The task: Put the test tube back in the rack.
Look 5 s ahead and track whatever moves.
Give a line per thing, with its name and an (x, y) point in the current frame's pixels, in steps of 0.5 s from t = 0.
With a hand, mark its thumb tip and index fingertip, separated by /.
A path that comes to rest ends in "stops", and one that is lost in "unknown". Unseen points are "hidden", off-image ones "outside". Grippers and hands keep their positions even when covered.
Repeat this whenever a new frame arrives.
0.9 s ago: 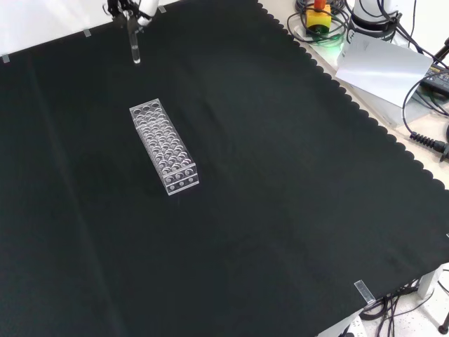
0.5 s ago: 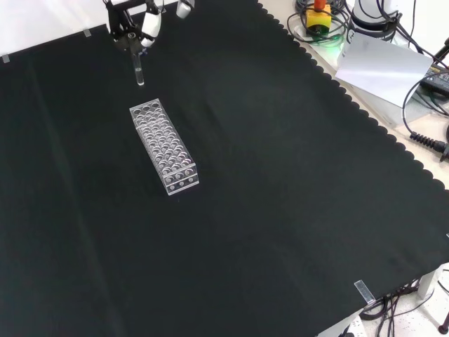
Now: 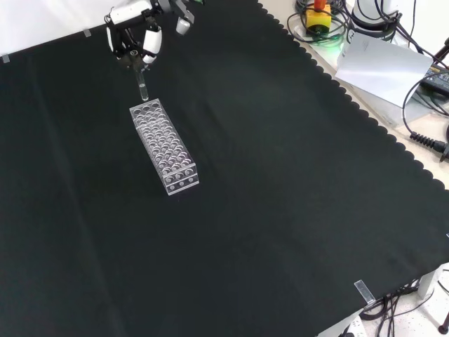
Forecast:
clear test tube: (140, 77) (140, 82) (143, 85) (143, 86) (140, 86) (140, 87) (138, 87) (139, 89) (142, 94) (143, 99) (145, 103)
white and black robot hand: (144, 67)/(135, 63) (143, 73)/(135, 69) (146, 77)/(138, 72) (146, 78)/(137, 74) (143, 77)/(134, 73) (143, 79)/(134, 74) (141, 79)/(132, 75) (143, 81)/(133, 77) (145, 86)/(136, 82) (146, 92)/(138, 88) (148, 97)/(140, 93)

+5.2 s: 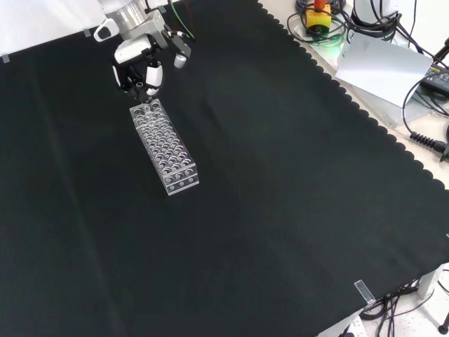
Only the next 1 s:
white and black robot hand: (149, 99)/(141, 95) (151, 102)/(140, 97) (151, 99)/(128, 95)

